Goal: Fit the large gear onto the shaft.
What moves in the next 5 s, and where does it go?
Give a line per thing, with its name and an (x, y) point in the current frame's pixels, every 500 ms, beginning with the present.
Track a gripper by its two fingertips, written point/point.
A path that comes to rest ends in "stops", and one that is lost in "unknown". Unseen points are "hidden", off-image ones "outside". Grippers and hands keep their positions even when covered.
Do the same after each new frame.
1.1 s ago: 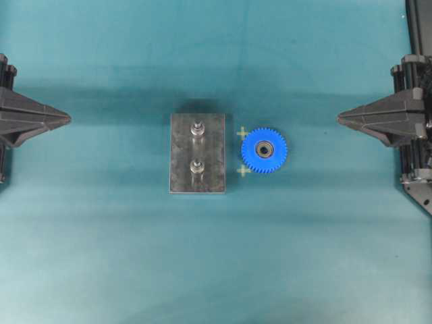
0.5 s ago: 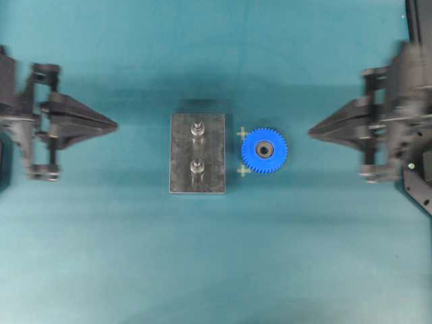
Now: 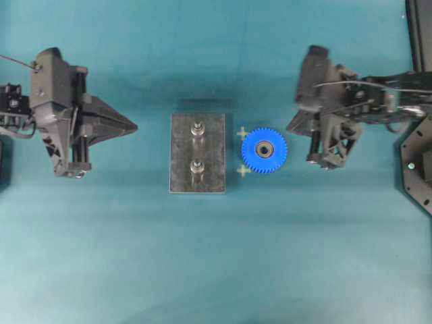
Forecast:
large blue gear: (264, 150) (264, 150) (264, 150) (264, 150) (264, 150) (264, 150) (258, 147) (229, 130) (207, 120) (199, 120) (198, 121)
robot's left gripper: (141, 129)/(141, 131) (145, 131)/(145, 133) (147, 139)/(147, 140) (146, 139)/(146, 140) (146, 139)/(146, 140) (146, 139)/(146, 140) (150, 138)/(150, 140) (148, 140)/(148, 141) (145, 141)/(145, 142) (141, 138)/(141, 140) (139, 139)/(139, 140)
robot's right gripper: (290, 130)/(290, 130) (272, 155)/(278, 118) (263, 156)/(268, 124) (264, 155)/(269, 123) (263, 156)/(268, 123) (262, 151)/(265, 130) (261, 146)/(265, 127) (231, 122)/(237, 101) (204, 116)/(210, 96) (197, 117)/(203, 97) (197, 118)/(204, 98)

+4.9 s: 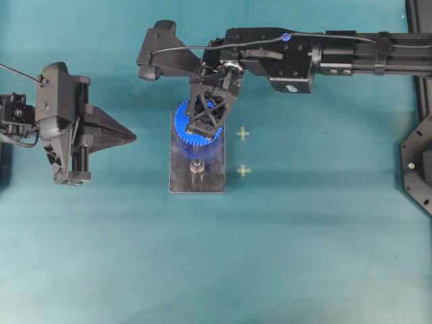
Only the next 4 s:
robot's right gripper: (197, 118)/(204, 98) (196, 117)/(202, 97) (200, 123)/(209, 94) (206, 126)/(215, 99) (203, 125)/(212, 97) (191, 145)/(198, 113) (189, 141)/(196, 108) (187, 133)/(194, 100) (186, 134)/(193, 101)

